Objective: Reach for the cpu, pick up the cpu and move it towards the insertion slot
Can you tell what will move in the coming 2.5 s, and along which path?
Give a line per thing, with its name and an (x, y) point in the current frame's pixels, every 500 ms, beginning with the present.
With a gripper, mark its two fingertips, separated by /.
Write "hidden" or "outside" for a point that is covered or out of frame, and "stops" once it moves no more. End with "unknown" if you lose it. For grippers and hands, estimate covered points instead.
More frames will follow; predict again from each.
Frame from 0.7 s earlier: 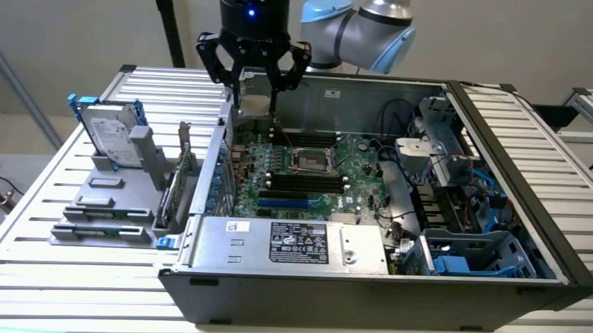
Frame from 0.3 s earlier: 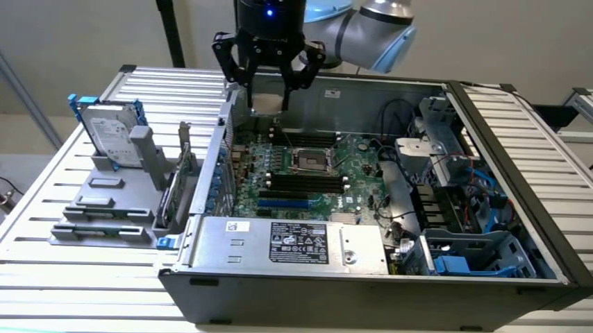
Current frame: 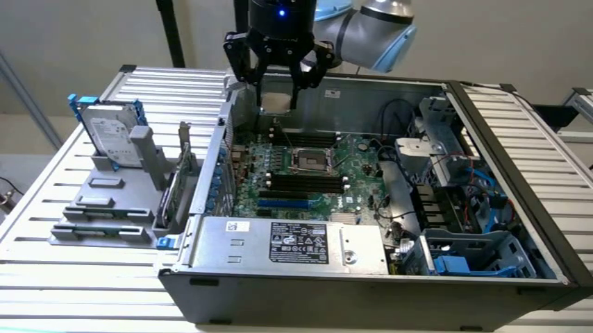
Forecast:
square silver CPU: (275, 103) (286, 101) (296, 100) (303, 99) (311, 98) (319, 97)
gripper: (291, 106)/(262, 104) (301, 104)/(273, 102) (311, 102)/(283, 99) (320, 100)/(293, 98) (330, 100)/(304, 98) (331, 100)/(305, 98)

